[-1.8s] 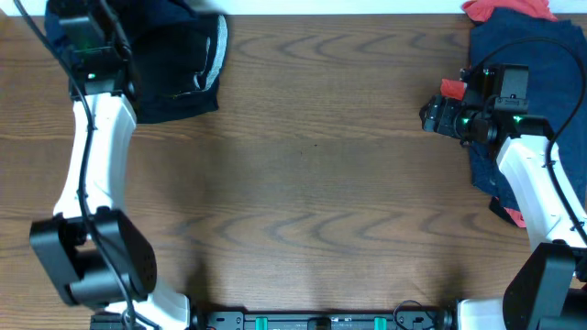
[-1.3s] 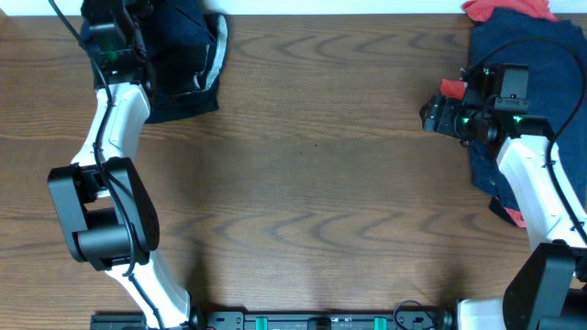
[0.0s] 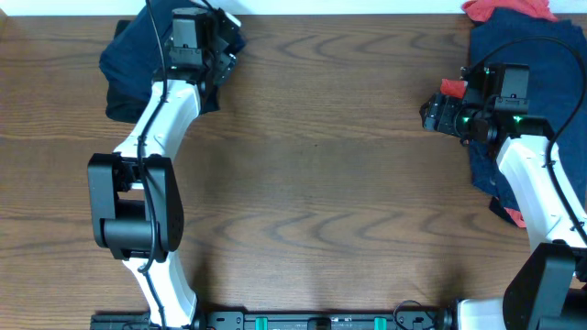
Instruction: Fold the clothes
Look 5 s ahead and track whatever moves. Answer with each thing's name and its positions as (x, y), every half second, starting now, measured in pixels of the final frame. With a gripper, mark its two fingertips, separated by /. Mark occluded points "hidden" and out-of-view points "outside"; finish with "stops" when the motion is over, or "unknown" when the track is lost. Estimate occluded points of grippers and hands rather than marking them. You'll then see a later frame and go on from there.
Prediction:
robot's left gripper: (187, 30)/(219, 55) outside/(206, 10) (144, 29)/(185, 23) (152, 39)/(190, 34) (110, 5)/outside stops
robot's right gripper: (423, 108)/(455, 118) (423, 108)/(455, 118) (423, 110)/(455, 120) (421, 111)/(456, 121) (422, 93)/(466, 96) (378, 93)/(427, 68) (368, 105)/(416, 78) (399, 117)/(455, 90) (406, 190)/(455, 171) (408, 196)/(457, 180) (408, 196)/(457, 180)

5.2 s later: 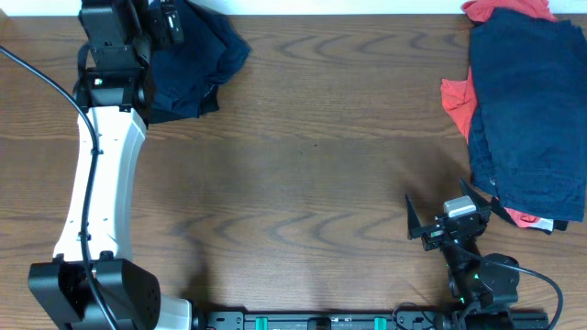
robot's left gripper: (106, 7)/(162, 1) (109, 15)/(165, 10) (86, 61)/(150, 53) (110, 146)/(169, 138) (149, 175)/(200, 175) (142, 175)/(196, 175) (147, 178)/(199, 178) (154, 186)/(204, 185) stops

